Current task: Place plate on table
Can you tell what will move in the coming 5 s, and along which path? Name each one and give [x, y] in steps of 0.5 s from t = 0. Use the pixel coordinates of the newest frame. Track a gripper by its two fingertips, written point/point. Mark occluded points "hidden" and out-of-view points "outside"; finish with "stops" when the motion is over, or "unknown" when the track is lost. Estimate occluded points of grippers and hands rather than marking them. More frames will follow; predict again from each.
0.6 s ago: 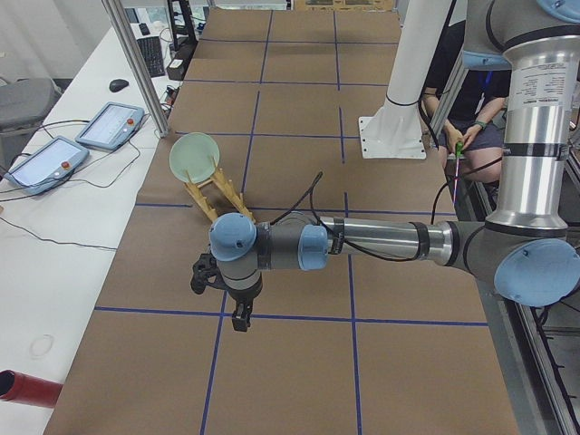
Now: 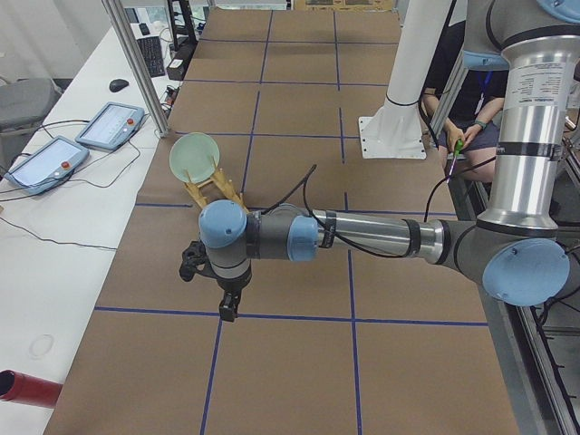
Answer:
pale green plate: [194, 158] hidden hidden hidden [194, 158] [194, 158] [192, 157] [189, 156] [182, 150] [174, 132] [199, 103]
black robot gripper: [226, 321]/[229, 315] [195, 266]/[199, 261] [168, 213]/[173, 209] [188, 182]/[193, 179] [205, 155]/[209, 153] [205, 151]/[209, 149] [203, 147]/[207, 145] [200, 144]/[203, 143] [193, 138]/[197, 136] [185, 119]/[188, 117] [206, 86]/[208, 84]

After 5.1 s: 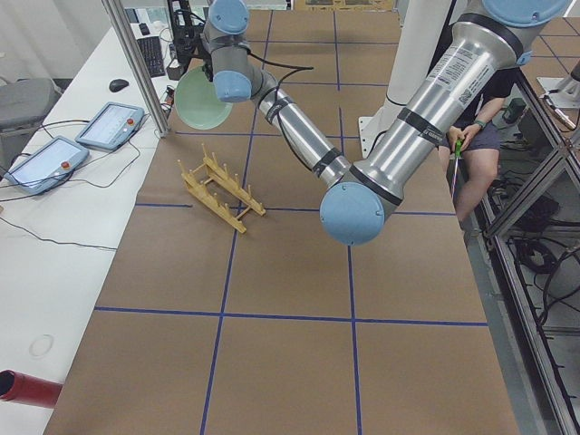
pale green plate: [203, 98] [233, 112] [262, 128] [275, 148] [284, 164] [286, 171] stops
black robot gripper: [209, 81]/[212, 78] [240, 96]/[243, 93] [270, 112]/[272, 109] [287, 137]/[289, 134] [298, 152]/[302, 149] [289, 149]/[296, 146] [254, 138]/[258, 134] [220, 137]/[222, 132] [195, 207]/[198, 202] [223, 327]/[227, 322] [229, 338]/[233, 333]

